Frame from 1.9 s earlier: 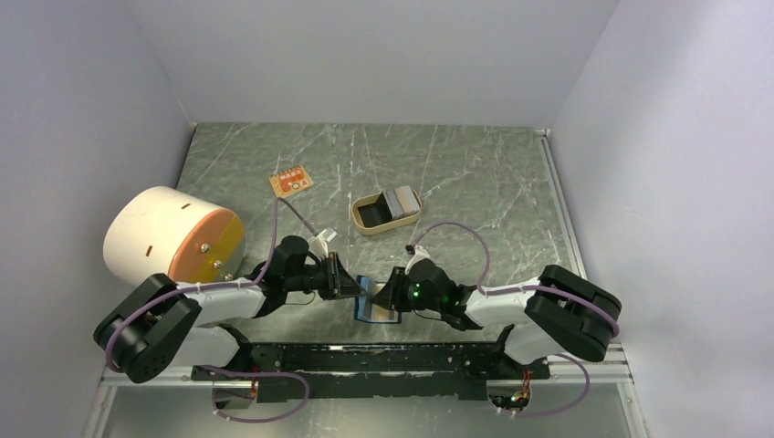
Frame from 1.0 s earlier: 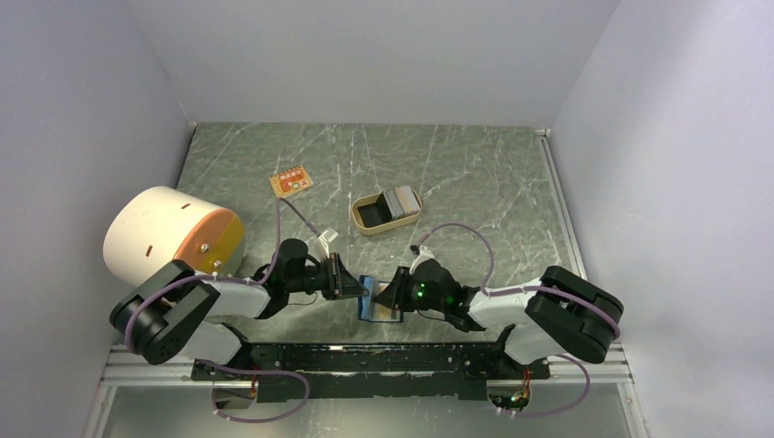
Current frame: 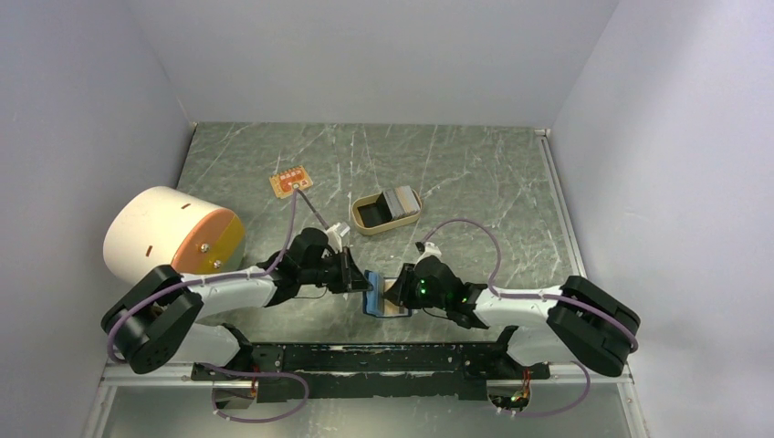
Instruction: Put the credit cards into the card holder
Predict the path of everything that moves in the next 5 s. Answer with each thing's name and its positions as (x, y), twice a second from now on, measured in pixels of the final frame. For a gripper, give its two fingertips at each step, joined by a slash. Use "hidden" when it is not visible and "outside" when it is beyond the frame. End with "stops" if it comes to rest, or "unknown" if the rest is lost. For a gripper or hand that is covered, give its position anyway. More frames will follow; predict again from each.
robot's right gripper: (385, 294)/(391, 295) (383, 292)/(389, 292) (405, 277)/(418, 278) (408, 289)/(414, 289) (399, 290)/(405, 290) (403, 282)/(415, 282) (390, 226)/(416, 223) (377, 202)/(405, 195) (383, 202)/(405, 193) (390, 195)/(401, 191) (390, 192)/(390, 192)

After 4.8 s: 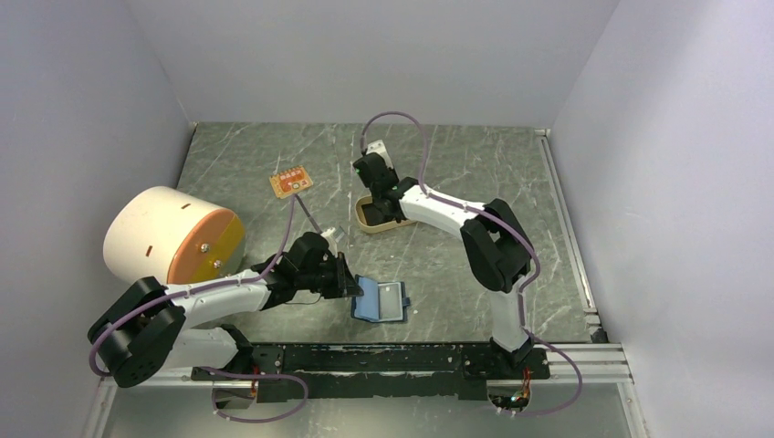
black credit card: hidden (392, 221) (390, 254) (388, 281) (386, 291) (384, 295) (382, 297) stops
robot's left gripper: (361, 291)/(362, 291) (360, 291)/(360, 291) (352, 292)/(355, 291) (349, 292)/(353, 290) (348, 293)/(348, 293) stops
robot's right gripper: (391, 193)/(393, 192) (389, 202)/(389, 202) (391, 243)/(391, 243) (387, 270)/(387, 270) (386, 279)/(386, 279) (383, 284)/(383, 284) (379, 287)/(379, 287) (375, 288)/(375, 288) (370, 286)/(380, 290) (373, 287)/(385, 291) (368, 293)/(380, 296)

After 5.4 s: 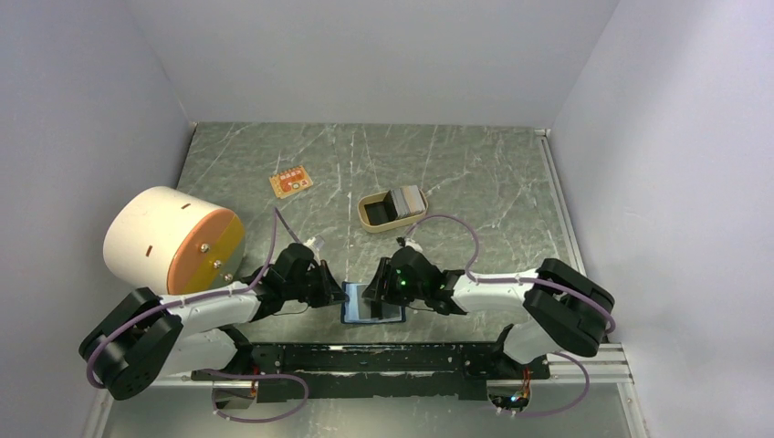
blue card holder: (373, 302) (373, 302) (374, 302) (375, 302) (375, 302) (379, 302) (385, 300) stops
robot's left gripper: (347, 297)/(347, 297) (348, 297)/(348, 297) (350, 295)/(351, 295) (352, 297)/(352, 297) (354, 295)/(354, 295) (360, 294)/(361, 294) (368, 292)/(369, 291) (375, 292)/(375, 292) (372, 297)/(372, 297) (370, 293)/(370, 293) (378, 298)/(378, 298)
robot's right gripper: (364, 294)/(377, 297) (363, 299)/(374, 301) (362, 299)/(372, 301) (363, 299)/(374, 301) (372, 304)/(375, 305) (373, 303)/(375, 303) (380, 300)/(382, 300) (385, 297)/(390, 298) (396, 292)/(400, 293) stops

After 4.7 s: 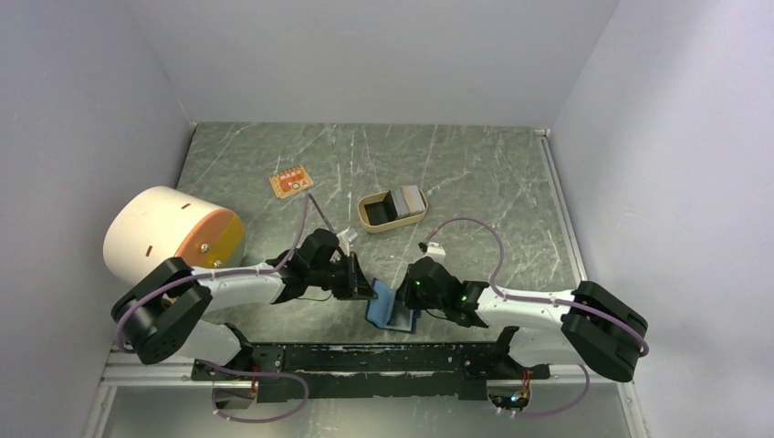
blue card holder: (391, 306) (387, 304) (383, 301) (385, 301) (386, 301) (382, 303) (379, 304) stops
robot's left gripper: (376, 296)/(377, 296) (373, 298)/(373, 298) (368, 290)/(368, 290) (377, 292)/(377, 292) (372, 292)/(372, 292) (365, 292)/(365, 292) (360, 297)/(360, 297) stops
robot's right gripper: (395, 295)/(397, 295) (406, 288)/(414, 289) (400, 295)/(404, 295) (393, 292)/(397, 293) (403, 288)/(413, 289) (395, 236)/(417, 237) (382, 200)/(406, 197) (386, 201)/(408, 195) (392, 202)/(406, 198) stops

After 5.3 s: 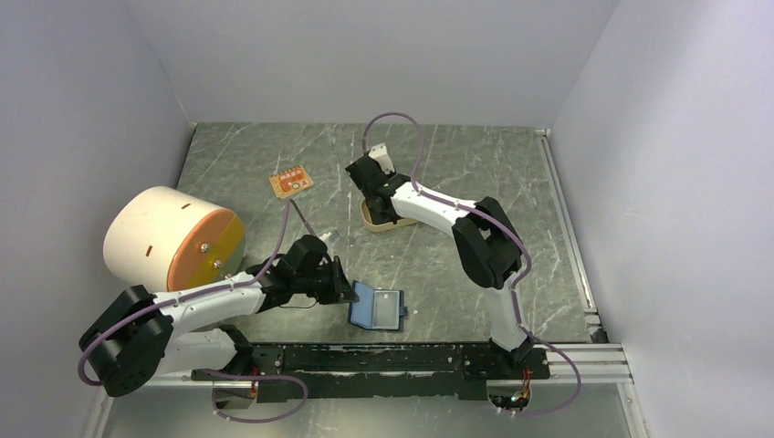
black credit card: hidden hidden (389, 233) (385, 267) (383, 284) (382, 287) stops
robot's right gripper: (396, 197)/(400, 196) (391, 198)/(391, 198) (390, 227)/(390, 227) (388, 264)/(388, 264) (384, 278)/(384, 278) (385, 283)/(385, 283) (380, 285)/(380, 285) (382, 283)/(382, 283) (383, 283)/(383, 283) (381, 287)/(381, 287) (378, 287)/(378, 287)

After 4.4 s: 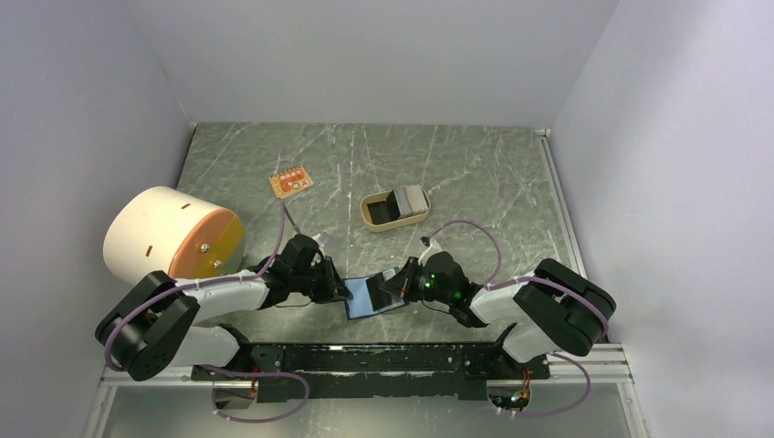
black credit card: (380, 290) (379, 292) (378, 293) (378, 293) (372, 294) (365, 296) stops
robot's right gripper: (381, 286)/(381, 286) (379, 287)/(379, 287) (376, 284)/(381, 286) (381, 281)/(389, 283) (369, 287)/(377, 288) (366, 291)/(371, 292) stops

